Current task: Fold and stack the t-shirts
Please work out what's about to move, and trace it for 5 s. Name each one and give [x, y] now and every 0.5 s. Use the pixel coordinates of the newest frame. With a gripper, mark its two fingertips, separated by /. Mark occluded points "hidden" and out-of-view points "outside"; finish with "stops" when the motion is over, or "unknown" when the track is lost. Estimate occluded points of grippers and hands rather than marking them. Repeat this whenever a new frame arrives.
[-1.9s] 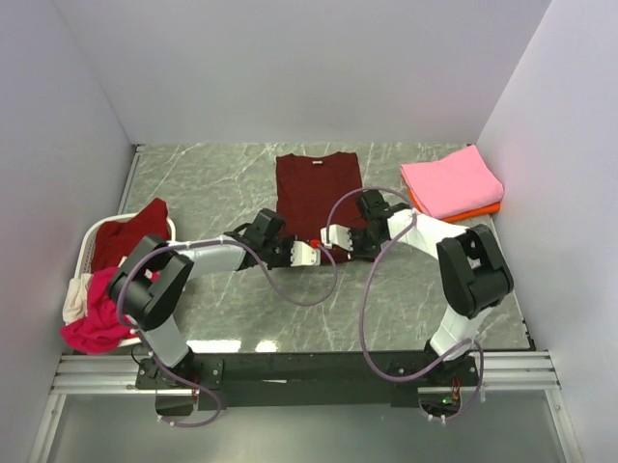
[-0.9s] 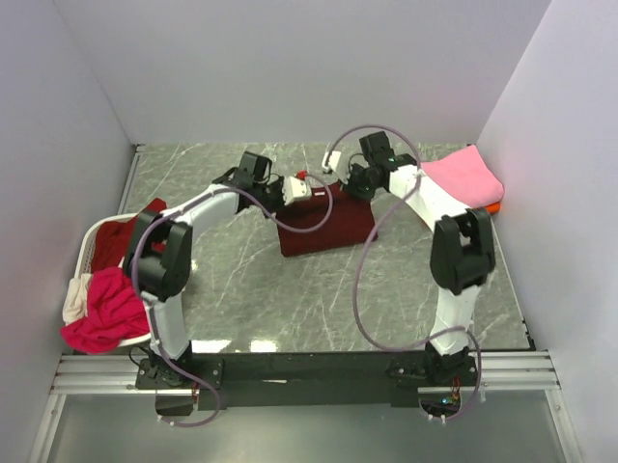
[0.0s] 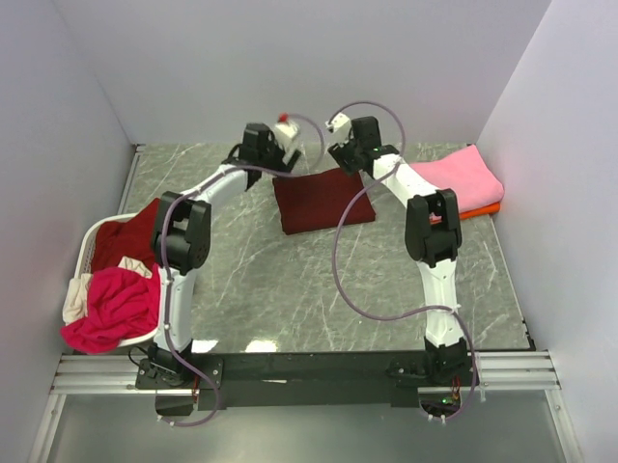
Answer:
maroon t-shirt: [323, 200] [323, 200] [323, 200] [323, 200] [346, 192] [379, 190] [396, 189] [409, 183] [417, 176] [421, 173] [432, 174]
robot's left gripper: [267, 150]/[290, 167] [284, 161]/[294, 160] [290, 208]/[296, 206] [291, 208]/[297, 206] [238, 170]/[260, 170] [217, 210]/[240, 212] stops
robot's right gripper: [346, 166]/[360, 153] [357, 182]/[372, 180] [351, 190]/[364, 193] [347, 197]/[347, 197] [373, 179]/[373, 179] [402, 170]/[402, 170] [420, 159]/[420, 159] [426, 157]/[426, 157] [436, 145]/[436, 145] [442, 140]/[442, 140] [454, 141]/[454, 141]

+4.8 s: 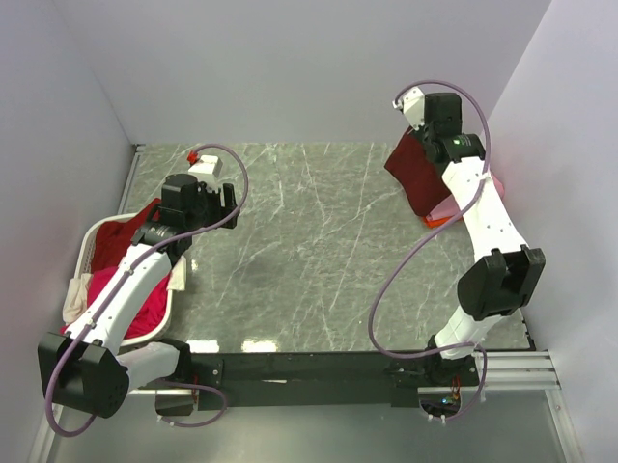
maroon t-shirt: [426, 173] [438, 176] [452, 179] [456, 183] [456, 183] [457, 181] [457, 180] [448, 175] stops
robot's right gripper: [448, 140]/[448, 140] [457, 148]/[457, 148] [476, 148]/[477, 148] [475, 155]/[491, 142] [432, 179]/[448, 166] [425, 211]/[441, 199] [428, 207]/[428, 207] [405, 191]/[411, 188] [440, 169]/[454, 165] [478, 189]/[480, 188] [489, 192]/[492, 191]

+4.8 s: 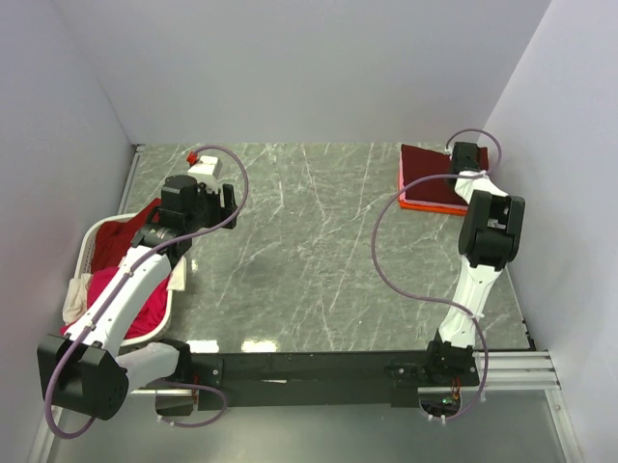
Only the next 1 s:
robot's left gripper: [215, 206]/[238, 210] [214, 206]/[238, 209] [197, 199]/[231, 201]
robot's right gripper: [485, 197]/[487, 196] [494, 195]/[497, 194] [479, 179]/[494, 175]

